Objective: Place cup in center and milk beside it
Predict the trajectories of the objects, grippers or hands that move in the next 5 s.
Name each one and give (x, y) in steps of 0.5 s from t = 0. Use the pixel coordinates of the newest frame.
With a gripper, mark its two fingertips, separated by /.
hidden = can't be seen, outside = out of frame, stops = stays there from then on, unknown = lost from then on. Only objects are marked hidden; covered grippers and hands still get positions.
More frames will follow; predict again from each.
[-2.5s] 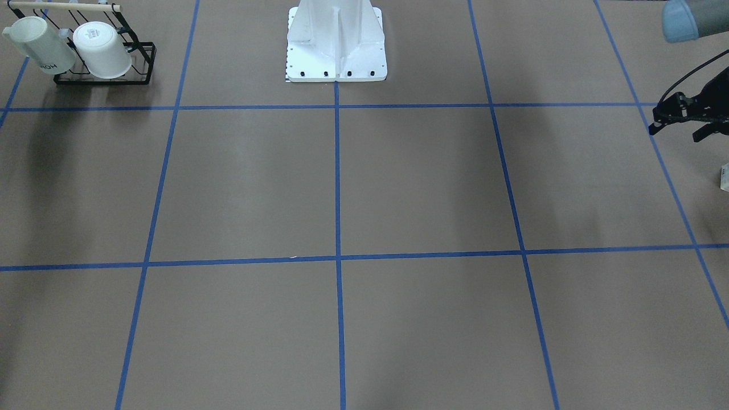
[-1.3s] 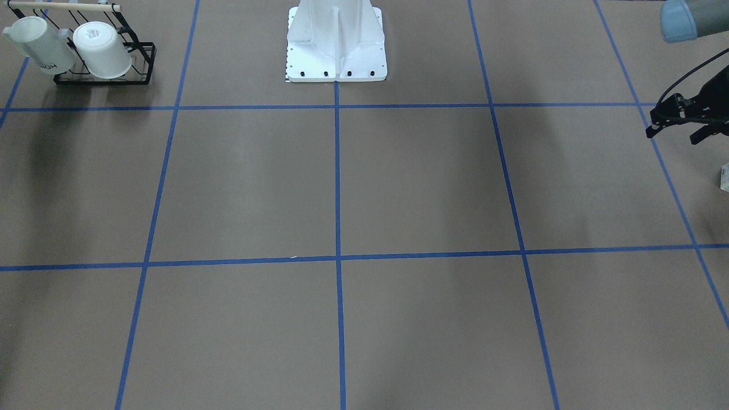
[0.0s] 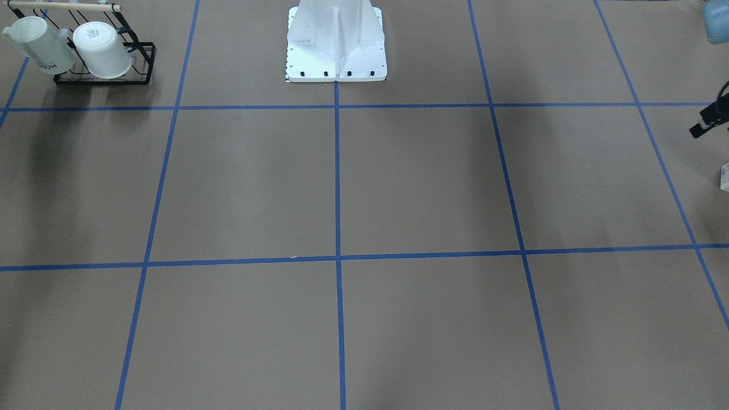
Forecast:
robot's left gripper: outside/(696, 134) outside outside outside outside outside outside stops

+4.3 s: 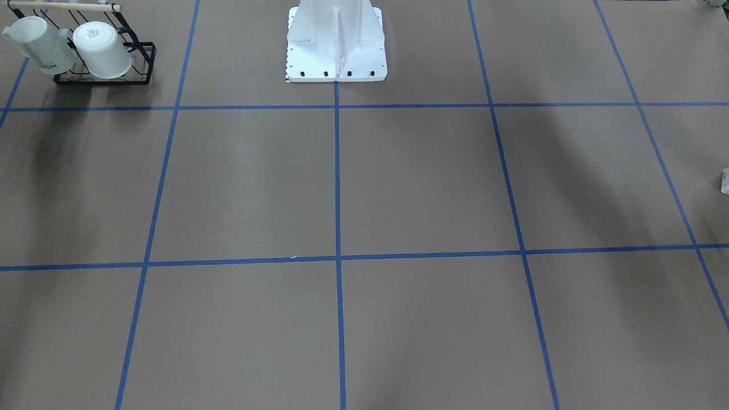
white HOME mug: hidden hidden hidden hidden hidden hidden hidden hidden hidden (144, 195) (227, 176)
blue and white milk carton with green cap: (726, 181) (727, 184) (727, 185) (727, 185) (727, 186) (727, 186) (727, 187) (727, 188) (727, 189) (727, 190) (726, 196)
robot's right gripper: outside outside outside outside outside outside outside outside outside (58, 191)/(55, 192) (240, 165)/(238, 165)

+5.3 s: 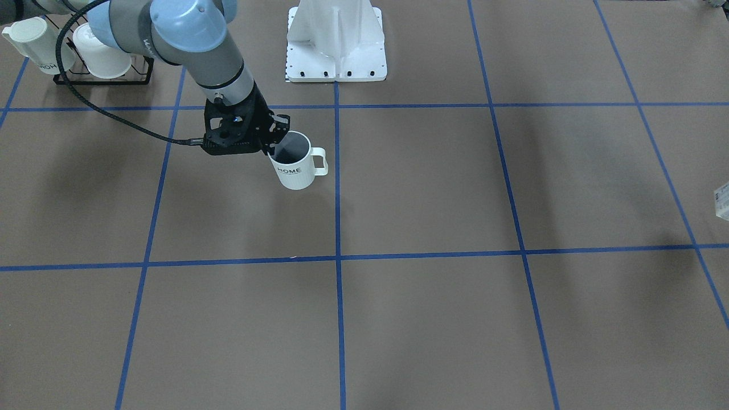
white HOME mug: (295, 161) (310, 171) (324, 180) (331, 186) stops
blue and white milk carton with green cap: (724, 202) (649, 203) (573, 205) (505, 211) (444, 222) (383, 232) (376, 223) (374, 212) (374, 206) stops
robot's left gripper: outside outside (634, 176)/(628, 203) (509, 170)/(500, 198) (428, 192)/(418, 220) (403, 198)/(392, 226) (397, 189)/(386, 217) (390, 173)/(380, 200) (392, 170)/(380, 199) (442, 151)/(426, 188) (581, 149)/(547, 173)
robot's right gripper: (278, 157)/(275, 157) (307, 172)/(304, 172) (322, 183)/(315, 184) (329, 177)/(293, 180) (221, 176)/(178, 178) (104, 187)/(59, 190) (90, 189)/(44, 192) (90, 192)/(44, 194) (82, 193)/(37, 195) (53, 195)/(6, 196) outside

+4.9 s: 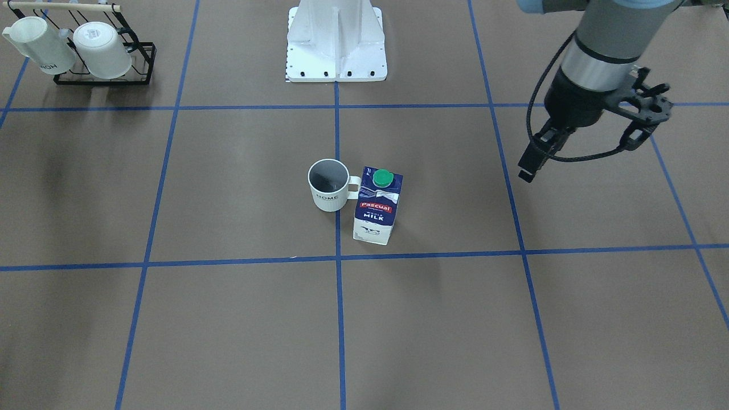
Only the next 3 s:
robot's left gripper: (553, 148)/(525, 177) (677, 151)/(626, 159) outside/(696, 140) outside/(710, 136) outside/(721, 131) outside/(722, 136) outside/(723, 139)

